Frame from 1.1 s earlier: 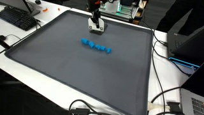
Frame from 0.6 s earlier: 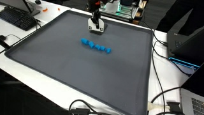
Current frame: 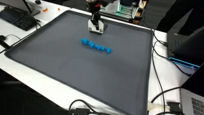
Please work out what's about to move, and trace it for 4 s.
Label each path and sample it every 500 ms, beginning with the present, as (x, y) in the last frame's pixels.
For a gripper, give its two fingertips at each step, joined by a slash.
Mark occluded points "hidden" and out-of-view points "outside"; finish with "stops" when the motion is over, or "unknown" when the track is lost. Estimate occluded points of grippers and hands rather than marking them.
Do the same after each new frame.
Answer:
gripper: (98, 30)/(98, 30) (98, 30)/(98, 31) (97, 26)/(95, 30) (97, 23)/(94, 28) (96, 15)/(95, 20) (95, 5)/(98, 11) (95, 4)/(104, 9) (97, 4)/(110, 8) (98, 5)/(113, 8)

